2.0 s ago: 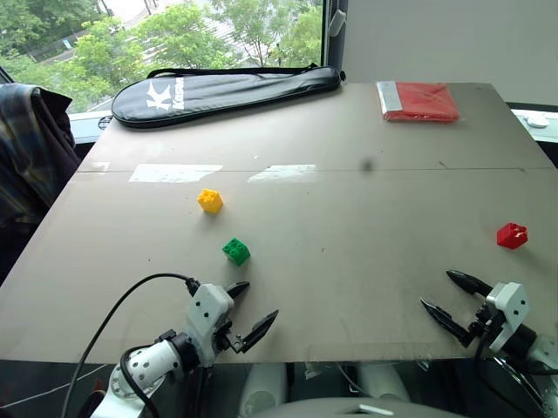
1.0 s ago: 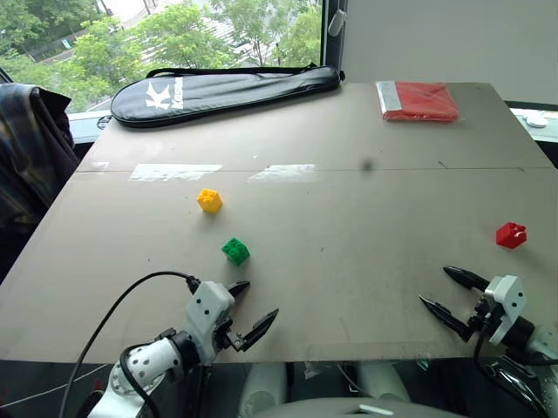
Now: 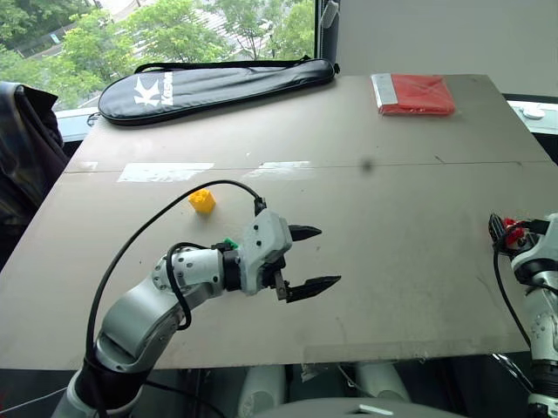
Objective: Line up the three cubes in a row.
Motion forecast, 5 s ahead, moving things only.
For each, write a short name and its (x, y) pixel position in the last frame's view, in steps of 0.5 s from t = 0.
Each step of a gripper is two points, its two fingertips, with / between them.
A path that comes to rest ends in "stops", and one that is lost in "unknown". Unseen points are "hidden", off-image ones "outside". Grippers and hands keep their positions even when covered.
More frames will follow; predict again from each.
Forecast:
red cube: (511, 231) (472, 226) (405, 230) (378, 234) (380, 235) stops
left gripper: (322, 232)/(341, 277) (311, 237)/(330, 279) (289, 242)/(309, 283) (277, 243)/(296, 286) (278, 247)/(297, 291) (279, 250)/(299, 295) (279, 255)/(300, 298) (282, 256)/(302, 300) (284, 257)/(303, 302) (275, 256)/(296, 297) (232, 242)/(263, 264)
right gripper: (518, 221)/(493, 214) (479, 217)/(454, 222) (401, 221)/(389, 237) (365, 228)/(369, 247) (373, 224)/(376, 248) (381, 219)/(382, 249) (386, 216)/(386, 249) (387, 213)/(386, 246) (387, 211)/(386, 244) (390, 212)/(390, 246) (405, 216)/(404, 256)

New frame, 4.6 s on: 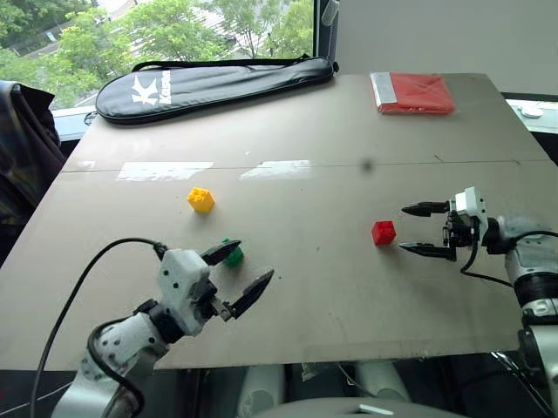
green cube: (230, 253) (229, 252) (230, 254) (293, 243) (345, 233) (348, 233) stops
yellow cube: (201, 199) (201, 199) (201, 199) (203, 198) (205, 197) (203, 199) (202, 198) (203, 198) (205, 198) (207, 197) (225, 202)
left gripper: (242, 241)/(274, 270) (230, 242)/(261, 263) (227, 247)/(249, 256) (293, 236)/(307, 251) (347, 227)/(355, 247) (352, 226)/(359, 248) (342, 221)/(349, 252) (274, 208)/(296, 228) (205, 195)/(244, 204) (196, 191)/(229, 197) (219, 196)/(240, 203)
right gripper: (401, 209)/(398, 245) (406, 218)/(405, 259) (411, 227)/(410, 274) (418, 230)/(412, 275) (425, 233)/(415, 276) (428, 235)/(418, 277) (427, 231)/(416, 273) (420, 221)/(410, 263) (413, 211)/(404, 253) (412, 213)/(404, 255) (415, 219)/(405, 261)

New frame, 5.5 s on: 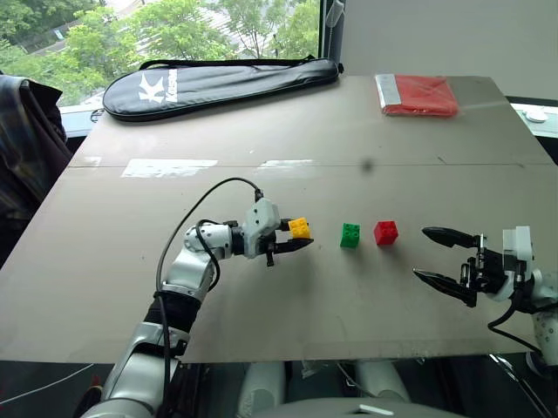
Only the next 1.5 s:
left gripper: (302, 223)/(314, 239) (314, 224)/(321, 244) (312, 220)/(315, 251) (268, 234)/(282, 264)
right gripper: (422, 230)/(412, 270) (425, 235)/(414, 276) (425, 234)/(413, 275) (431, 241)/(416, 276)

